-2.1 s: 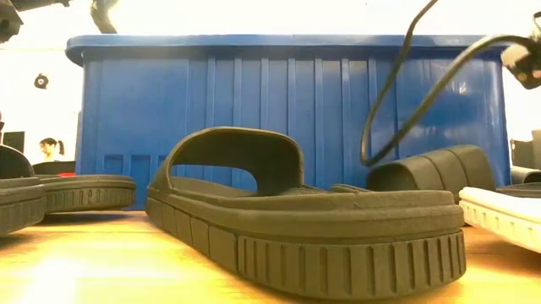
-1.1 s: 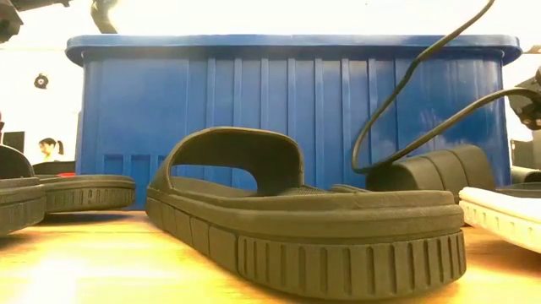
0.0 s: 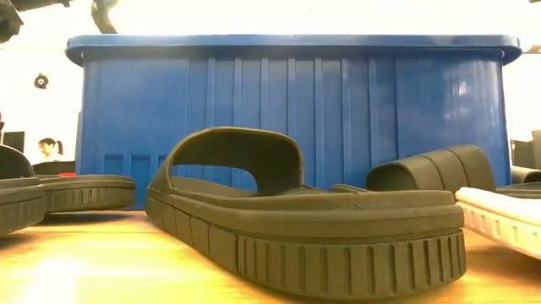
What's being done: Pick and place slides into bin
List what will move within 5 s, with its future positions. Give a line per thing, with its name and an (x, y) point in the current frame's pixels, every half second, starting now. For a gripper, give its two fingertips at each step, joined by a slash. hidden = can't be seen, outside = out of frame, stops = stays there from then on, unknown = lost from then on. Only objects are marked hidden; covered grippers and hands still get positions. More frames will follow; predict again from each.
pale pink slide: hidden (538, 13) hidden hidden hidden (357, 20) hidden hidden hidden hidden hidden
right gripper: outside outside outside outside outside outside (314, 55)/(325, 57) (306, 72)/(316, 74) outside outside outside

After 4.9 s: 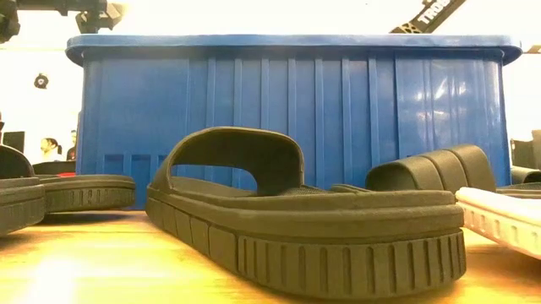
left gripper: (126, 7)/(121, 13) (129, 10)/(124, 16) (130, 10)/(124, 16) (130, 13)/(125, 19) (133, 18)/(128, 23) (133, 20)/(128, 25) (132, 23)/(126, 27) (131, 26)/(126, 31) stops
right gripper: outside outside outside outside outside outside (333, 51)/(348, 62) (364, 18)/(370, 33) outside outside outside

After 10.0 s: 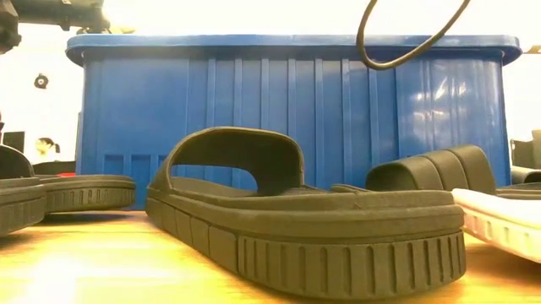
pale pink slide: (516, 222) (516, 221) (518, 214) (514, 176) (477, 54) (456, 1) hidden hidden hidden hidden (342, 12)
left gripper: (135, 29)/(129, 32) (136, 29)/(129, 32) (136, 29)/(129, 32) (136, 29)/(129, 32) (136, 29)/(129, 32) (136, 29)/(129, 32) (136, 23)/(129, 27) (135, 2)/(127, 7) outside outside outside

